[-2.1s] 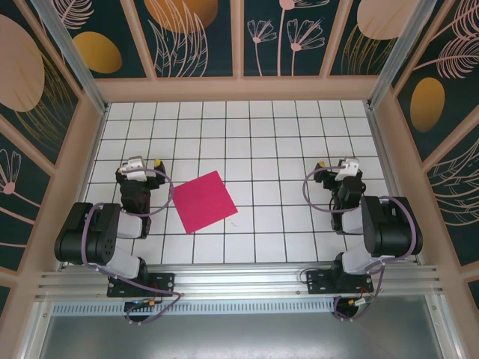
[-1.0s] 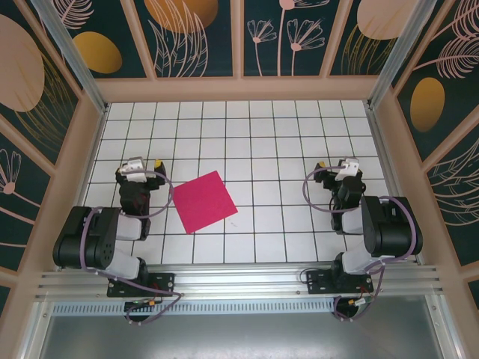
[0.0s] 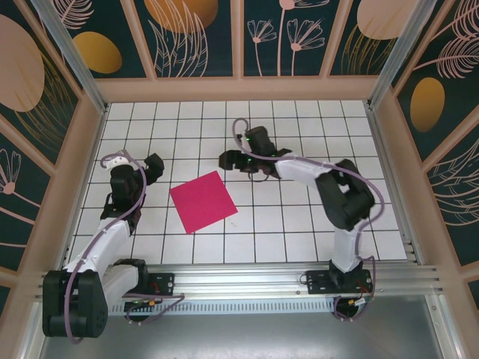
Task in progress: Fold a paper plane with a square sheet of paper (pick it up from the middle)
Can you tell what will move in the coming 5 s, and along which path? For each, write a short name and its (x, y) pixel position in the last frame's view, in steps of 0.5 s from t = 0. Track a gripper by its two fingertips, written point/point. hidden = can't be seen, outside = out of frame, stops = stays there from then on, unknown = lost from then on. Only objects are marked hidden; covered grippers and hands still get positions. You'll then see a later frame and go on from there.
red square paper sheet: (203, 201) (203, 201) (220, 196) (245, 190) (257, 188) stops
robot's left gripper: (133, 170)/(154, 157) (139, 176)/(159, 163) (146, 176)/(166, 165) (169, 183)/(185, 172) (185, 178)/(201, 170) (191, 181)/(208, 173) stops
robot's right gripper: (221, 162)/(236, 164) (190, 181)/(203, 182) (202, 178)/(215, 179) (245, 167)/(259, 171) (247, 173)/(267, 174) (245, 183)/(266, 183) stops

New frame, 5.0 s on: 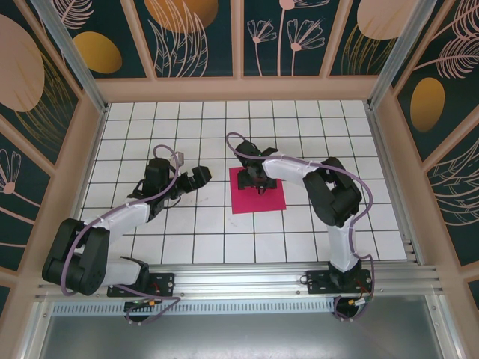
red square paper sheet: (257, 188) (255, 188) (252, 187) (247, 181) (248, 183) (252, 190) (255, 193) stops
robot's left gripper: (194, 180)/(210, 173) (194, 181)/(211, 173) (194, 181)/(211, 173) (194, 181)/(210, 174) (196, 178)/(212, 170) (210, 179)/(223, 174) (217, 177)/(229, 173) stops
robot's right gripper: (246, 185)/(267, 184) (245, 186)/(265, 184) (248, 184)/(260, 184) (241, 170)/(250, 172) (249, 185)/(259, 190) (257, 186)/(271, 192) (262, 187)/(278, 192) stops

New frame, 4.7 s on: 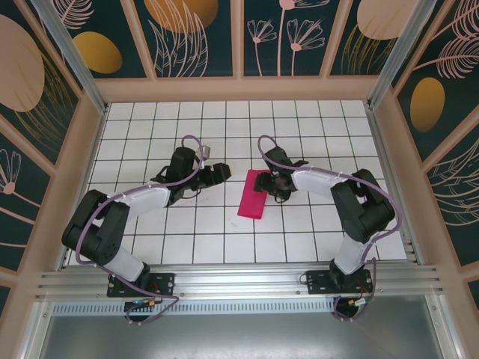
robot's left gripper: (219, 176)/(231, 172) (219, 176)/(231, 172) (219, 176)/(231, 172) (220, 177)/(231, 172) (220, 177)/(231, 172) (220, 177)/(231, 173) (220, 177)/(230, 173) (239, 182)/(239, 182) (245, 183)/(245, 183) (248, 186)/(248, 186) (247, 187)/(247, 187)

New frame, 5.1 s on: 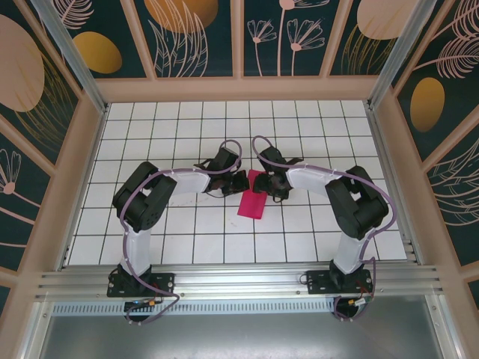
robot's right gripper: (259, 190)/(277, 194) (262, 183)/(274, 187) (256, 189)/(256, 190) (263, 198)/(264, 198) (263, 197)/(264, 198) (262, 202)/(262, 203) (260, 203)/(261, 203) (262, 207)/(262, 207) (258, 212)/(258, 212) stops

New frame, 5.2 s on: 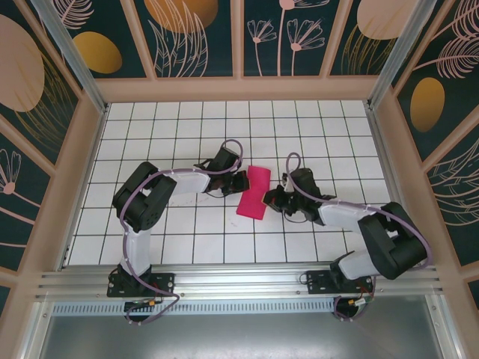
robot's right gripper: (262, 200)/(263, 200) (262, 206)/(263, 206) (263, 186)/(263, 187) (264, 190)/(264, 191) (265, 183)/(266, 183) (266, 170)/(267, 171) (268, 176)/(269, 177) (268, 168)/(269, 168) (270, 171)/(271, 172) (270, 173)/(271, 174) (270, 167)/(270, 168)

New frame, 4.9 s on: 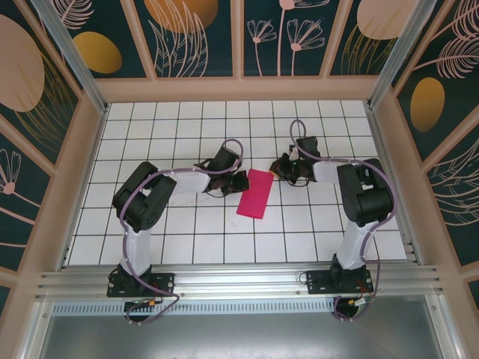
robot's left gripper: (247, 187)/(247, 187) (247, 187)/(247, 187) (247, 187)/(247, 187) (247, 187)/(247, 187) (247, 187)/(247, 187) (247, 187)/(247, 187) (247, 187)/(247, 187) (243, 181)/(243, 181) (233, 184)/(234, 183) (229, 183)/(231, 183) (231, 187)/(238, 184)
robot's right gripper: (270, 170)/(270, 170) (269, 181)/(269, 181) (264, 191)/(265, 192) (265, 198)/(266, 199) (261, 209)/(262, 210) (256, 212)/(257, 212) (259, 212)/(261, 213) (271, 187)/(275, 190) (263, 184)/(268, 187) (260, 179)/(268, 182) (257, 192)/(264, 196)

